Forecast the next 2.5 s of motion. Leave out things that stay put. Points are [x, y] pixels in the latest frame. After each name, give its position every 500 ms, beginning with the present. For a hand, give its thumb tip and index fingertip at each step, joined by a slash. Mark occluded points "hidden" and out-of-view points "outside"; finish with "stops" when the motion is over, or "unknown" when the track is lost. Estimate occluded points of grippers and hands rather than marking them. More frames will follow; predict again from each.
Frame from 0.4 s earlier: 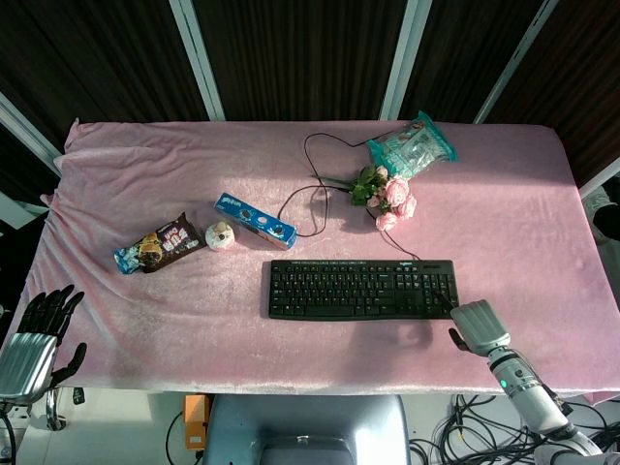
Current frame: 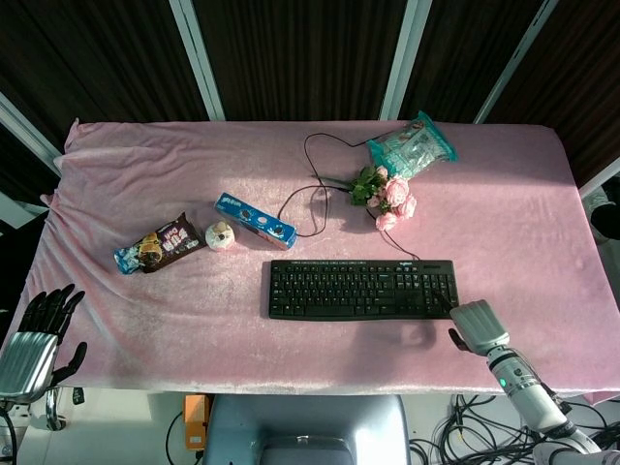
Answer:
right robot hand: [451, 330]/[434, 292] [447, 331]/[430, 293] [446, 332]/[428, 294] [445, 334]/[427, 296] [464, 328]/[450, 285] [479, 324]/[468, 277]

